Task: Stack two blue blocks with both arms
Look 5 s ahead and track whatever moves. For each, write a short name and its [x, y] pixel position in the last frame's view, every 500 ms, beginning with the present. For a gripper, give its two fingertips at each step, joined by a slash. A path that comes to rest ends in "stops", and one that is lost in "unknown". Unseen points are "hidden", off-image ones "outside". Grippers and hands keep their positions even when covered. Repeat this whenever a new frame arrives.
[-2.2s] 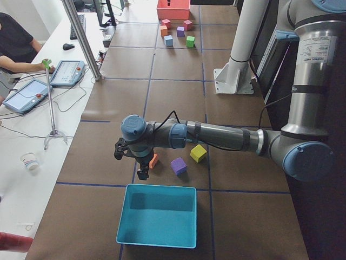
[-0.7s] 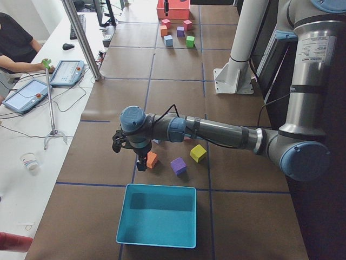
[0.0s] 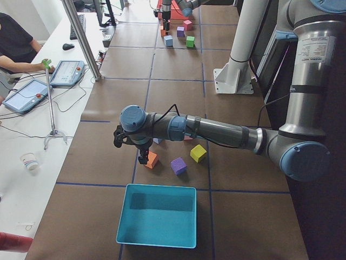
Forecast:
light blue block: [168, 41] [167, 43] [166, 46] [164, 48] [165, 57] [165, 66] [166, 75] stops
robot's left gripper: [147, 160]/[150, 142] [147, 156]/[150, 138] [147, 155]/[150, 137] [148, 154]/[151, 135] [148, 152]/[151, 134] [147, 153]/[152, 135] [147, 153]/[152, 134] [147, 153]/[152, 135] [148, 153]/[152, 135] [151, 140]/[157, 124] [150, 134]/[160, 123]
robot's right gripper: [166, 36]/[164, 31] [169, 41]/[166, 36] [169, 45]/[167, 40] [164, 51]/[164, 48] [163, 70]/[164, 67] [162, 78]/[164, 75] [164, 80]/[166, 76] [165, 80]/[166, 76] [165, 73]/[167, 66] [168, 40]/[171, 36] [168, 35]/[170, 30]

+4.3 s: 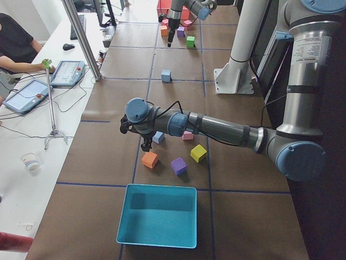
light blue block: [157, 135] [157, 135] [157, 135] [157, 135] [157, 135] [156, 127] [155, 111] [155, 95] [160, 84] [165, 74] [167, 69]
robot's left gripper: [150, 148]/[155, 130] [151, 133]/[160, 121] [149, 138]/[159, 127] [151, 139]/[160, 129] [154, 141]/[164, 131] [155, 143]/[164, 133] [155, 136]/[161, 129] [155, 101]/[158, 95] [166, 76]/[168, 71] stops
robot's right gripper: [168, 49]/[170, 44] [168, 35]/[170, 30] [168, 36]/[170, 31] [168, 36]/[169, 32] [168, 37]/[169, 32] [168, 38]/[170, 33] [168, 38]/[170, 33] [166, 33]/[167, 28] [165, 26]/[166, 21] stops

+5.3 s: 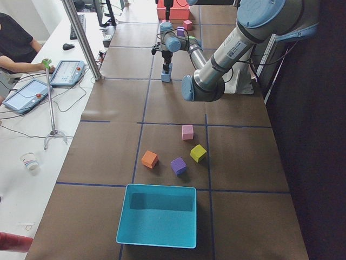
robot's left gripper: [167, 74]/[169, 70] [167, 75]/[169, 71] [166, 75]/[168, 70] [166, 75]/[168, 70] [164, 73]/[167, 66] [154, 67]/[158, 59] [151, 77]/[157, 68] [142, 114]/[152, 104] [141, 153]/[150, 137] [148, 165]/[155, 148] [152, 168]/[158, 151]
robot's right gripper: [166, 25]/[167, 20] [167, 25]/[167, 20] [166, 26]/[166, 21] [166, 26]/[166, 21] [166, 26]/[166, 21] [166, 26]/[167, 21] [166, 20]/[165, 15] [164, 9]/[163, 5] [166, 4]/[164, 0] stops

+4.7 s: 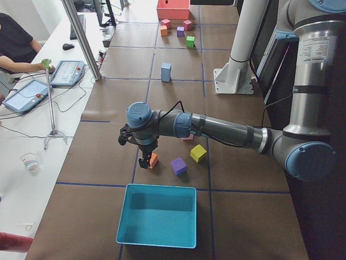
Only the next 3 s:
robot's left gripper: [149, 166]/[156, 148] [152, 167]/[158, 149] [156, 161]/[162, 143] [158, 160]/[164, 142] [160, 163]/[166, 145] [160, 162]/[164, 144] [158, 161]/[163, 143]

